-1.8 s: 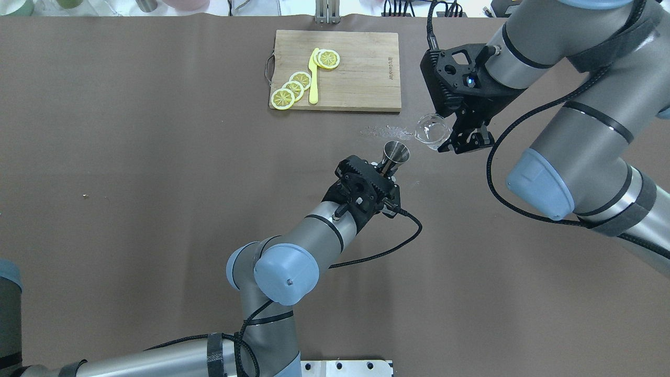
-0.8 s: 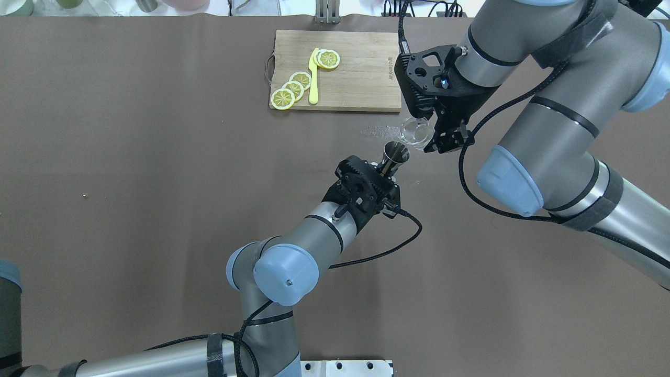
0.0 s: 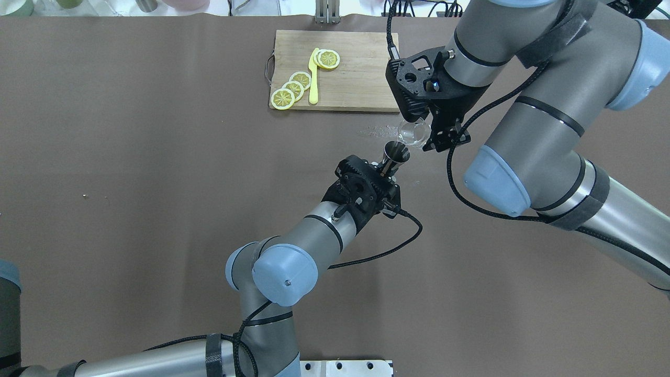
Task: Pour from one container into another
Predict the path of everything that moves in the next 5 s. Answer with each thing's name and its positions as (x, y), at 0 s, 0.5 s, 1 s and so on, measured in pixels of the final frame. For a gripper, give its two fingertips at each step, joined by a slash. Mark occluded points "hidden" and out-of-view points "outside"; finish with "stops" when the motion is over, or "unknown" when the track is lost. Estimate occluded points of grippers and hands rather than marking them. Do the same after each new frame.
steel jigger: (390, 163) (389, 165) (388, 167) (389, 167) (390, 166) (390, 165) (381, 166) (339, 169) (286, 171) (207, 167) (131, 164)
small clear glass cup: (414, 132) (416, 133) (418, 134) (416, 137) (421, 140) (446, 135) (488, 118) (520, 113) (547, 115) (565, 132) (582, 149)
robot's left gripper: (388, 160)/(396, 166) (387, 163)/(395, 169) (386, 164)/(394, 170) (387, 163)/(394, 170) (387, 164)/(395, 170) (389, 163)/(397, 169) (387, 163)/(395, 169) (351, 163)/(358, 170) (288, 162)/(295, 170) (211, 159)/(218, 165) (140, 158)/(147, 164)
robot's right gripper: (426, 146)/(416, 124) (429, 147)/(418, 125) (431, 148)/(420, 126) (430, 149)/(418, 127) (426, 157)/(414, 135) (451, 152)/(438, 129) (494, 136)/(482, 112) (528, 128)/(516, 104) (545, 129)/(535, 107) (563, 146)/(552, 125) (579, 159)/(569, 139)

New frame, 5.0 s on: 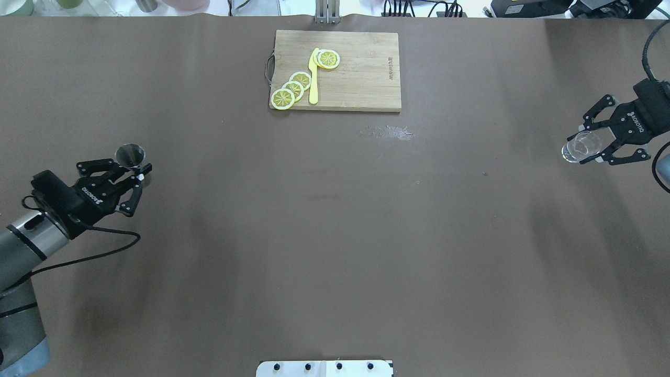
steel jigger: (135, 164) (85, 156) (56, 157) (46, 157) (51, 166) (56, 174) (61, 182) (65, 186) (66, 189) (69, 192) (72, 196)
small clear glass cup: (581, 148) (587, 157) (582, 172) (563, 187) (557, 191) (551, 194) (546, 197) stops
robot's left gripper: (146, 158)/(153, 165) (91, 149)/(99, 155) (61, 149)/(70, 154) (53, 149)/(62, 153) (55, 162)/(64, 164) (62, 174)/(71, 175) (67, 177)/(77, 178) (68, 179)/(77, 180) (70, 184)/(79, 184) (72, 185)/(81, 185) (77, 188)/(86, 188)
robot's right gripper: (578, 158)/(568, 138) (584, 168)/(573, 149) (579, 183)/(566, 164) (561, 197)/(548, 179) (550, 203)/(537, 186) (547, 206)/(535, 189) (546, 207)/(534, 190) (546, 206)/(534, 189) (547, 207)/(533, 188) (554, 210)/(532, 179) (552, 209)/(529, 177)

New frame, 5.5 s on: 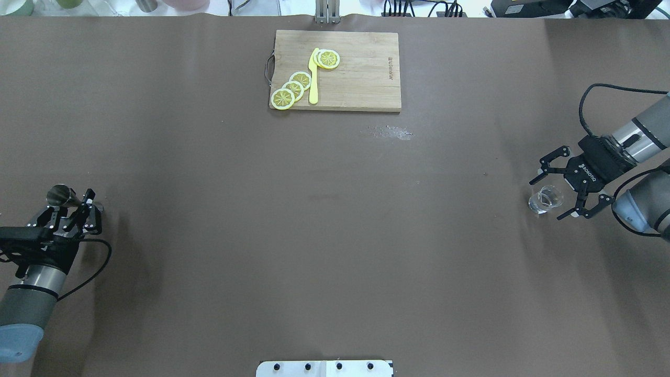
robot's left gripper: (75, 190)/(90, 190) (60, 195)/(102, 196) (42, 205)/(85, 208) (24, 206)/(71, 214) (47, 203)/(90, 217) (51, 185)/(91, 197) outside/(39, 157) outside outside outside outside
robot's right gripper: (555, 215)/(531, 182) (559, 211)/(534, 178) (563, 182)/(539, 147) (568, 134)/(546, 98) (568, 93)/(550, 58) (565, 60)/(555, 31) (576, 35)/(577, 19) (603, 45)/(618, 33) (653, 68)/outside outside outside

